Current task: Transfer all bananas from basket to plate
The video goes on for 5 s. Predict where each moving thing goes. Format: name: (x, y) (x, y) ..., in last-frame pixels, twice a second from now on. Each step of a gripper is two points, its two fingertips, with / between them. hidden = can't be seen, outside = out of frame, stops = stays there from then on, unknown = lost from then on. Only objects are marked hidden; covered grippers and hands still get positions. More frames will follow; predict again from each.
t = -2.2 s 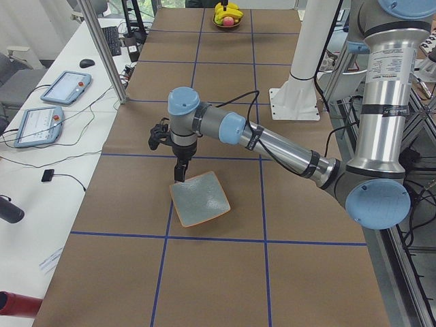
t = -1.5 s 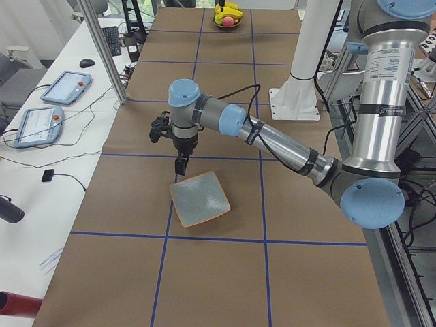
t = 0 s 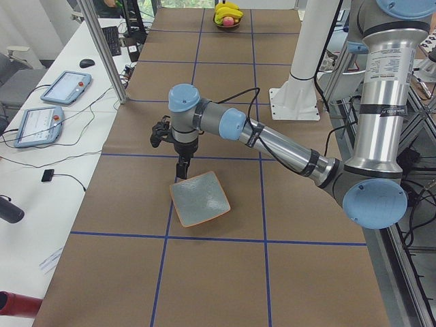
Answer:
long yellow banana: (226, 7) (226, 7) (226, 7) (226, 7) (226, 7) (223, 4) (218, 4) (209, 6) (201, 8) (197, 18) (198, 36)
robot's left gripper: (184, 178)/(190, 158) (184, 178)/(190, 158) (184, 177)/(190, 158) (184, 177)/(190, 157) (184, 176)/(190, 156) (184, 176)/(190, 156) (184, 175)/(190, 155) (180, 167)/(185, 147) (173, 141)/(176, 122) (176, 109)/(176, 91) (180, 91)/(180, 75)
robot's right gripper: (224, 4)/outside (227, 5)/outside (231, 5)/(232, 1) (232, 6)/(233, 2) (232, 6)/(233, 4) (230, 5)/(231, 3) outside outside (209, 5)/(210, 4) (199, 27)/(201, 26) (206, 53)/(208, 52)

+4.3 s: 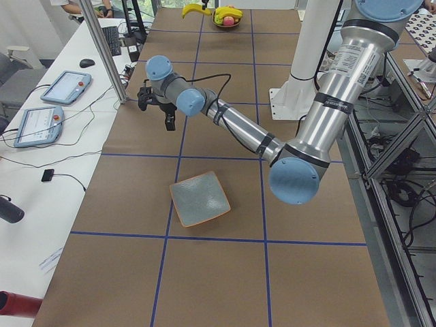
long yellow banana: (196, 10) (198, 27) (199, 45) (200, 63) (201, 63) (201, 62) (201, 65) (202, 68) (191, 105) (184, 156) (184, 191)
robot's left gripper: (173, 124)/(174, 106) (178, 98)/(177, 81) (186, 83)/(185, 67) (194, 71)/(192, 56) (196, 68)/(194, 53) (198, 67)/(196, 55) (199, 65)/(197, 58) (199, 71)/(197, 64) (187, 106)/(187, 99) (180, 163)/(181, 155) (179, 198)/(182, 190)
robot's right gripper: (202, 13)/(203, 13) (202, 42)/(203, 42) (209, 59)/(211, 59) (211, 62)/(212, 62) (211, 62)/(212, 61) (211, 61)/(212, 61) (211, 61)/(212, 61) (208, 50)/(211, 49) (205, 41)/(209, 40) (203, 41)/(207, 40) (202, 42)/(206, 41)

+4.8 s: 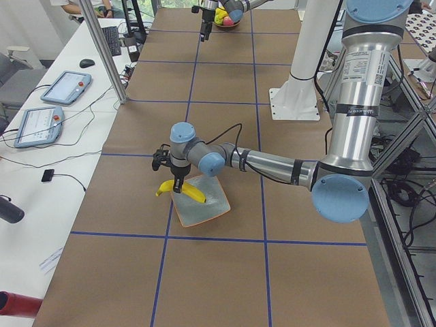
long yellow banana: (182, 189) (188, 193) (194, 198) (199, 202) stops
robot's left gripper: (178, 190)/(180, 183) (182, 201)/(184, 194) (191, 204)/(193, 197) (191, 204)/(195, 193) (191, 186)/(196, 169) (192, 175)/(195, 158) stops
robot's right gripper: (202, 42)/(206, 40) (202, 43)/(206, 41) (202, 43)/(206, 42) (202, 42)/(206, 40) (205, 30)/(208, 27) (213, 16)/(214, 12) (220, 15)/(218, 9) (224, 13)/(221, 5) (226, 14)/(222, 7) (227, 16)/(223, 10) (227, 16)/(224, 12)

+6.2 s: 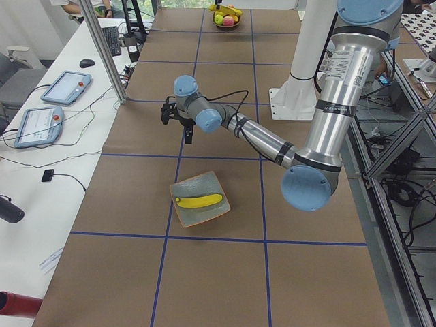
straight yellow banana: (225, 10) (217, 31) (209, 50) (210, 53) (211, 57) (212, 58) (213, 57) (214, 57) (215, 57) (217, 58) (206, 71)
robot's left gripper: (189, 145)/(191, 128) (199, 107)/(201, 91) (207, 92)/(211, 76) (217, 80)/(222, 64) (218, 70)/(223, 55) (219, 69)/(224, 53) (220, 68)/(224, 51) (220, 67)/(224, 52) (222, 66)/(225, 53) (224, 63)/(225, 56) (219, 69)/(219, 62)
robot's right gripper: (218, 9)/(217, 7) (206, 26)/(206, 26) (204, 49)/(203, 49) (205, 56)/(204, 55) (207, 59)/(206, 59) (208, 58)/(207, 59) (209, 58)/(208, 58) (210, 57)/(209, 58) (210, 57)/(209, 58) (210, 56)/(209, 57) (210, 48)/(208, 52)

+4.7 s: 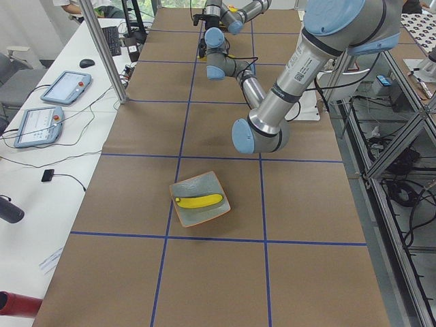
straight yellow banana: (217, 58) (199, 78) (197, 108) (196, 140) (195, 171) (196, 181) (197, 187) (199, 192) stops
robot's left gripper: (224, 63)/(225, 55) (211, 78)/(211, 71) (203, 118)/(201, 111) (204, 159)/(203, 151) (204, 179)/(204, 172) (206, 186)/(206, 179) (207, 192)/(206, 185) (206, 195)/(206, 179) (200, 181)/(201, 165) (197, 173)/(198, 157) (196, 173)/(197, 157)
robot's right gripper: (211, 54)/(209, 56) (207, 45)/(207, 49) (203, 42)/(204, 45) (201, 43)/(203, 45) (201, 44)/(203, 46) (202, 46)/(203, 48) (202, 47)/(203, 48) (202, 47)/(203, 48) (201, 40)/(203, 40) (205, 23)/(206, 19) (222, 14)/(222, 8)

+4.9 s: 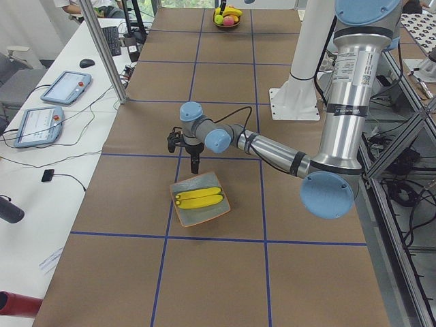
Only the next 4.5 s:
curved yellow banana: (227, 11) (227, 11) (227, 11) (227, 11) (226, 10) (224, 6) (219, 3) (209, 8) (198, 12) (195, 33)
robot's left gripper: (196, 173)/(197, 157) (197, 173)/(199, 157) (197, 173)/(199, 157) (197, 173)/(199, 157) (197, 173)/(199, 157) (197, 173)/(199, 157) (197, 172)/(199, 157) (192, 161)/(194, 145) (189, 137)/(189, 122) (193, 119)/(193, 104)
robot's right gripper: (220, 15)/(220, 8) (235, 13)/(233, 5) (238, 14)/(236, 7) (238, 15)/(236, 8) (237, 15)/(237, 11) (235, 12)/(234, 10) (229, 5)/(228, 2) (218, 6)/(217, 4) (206, 13)/(205, 13) (203, 35)/(202, 35)

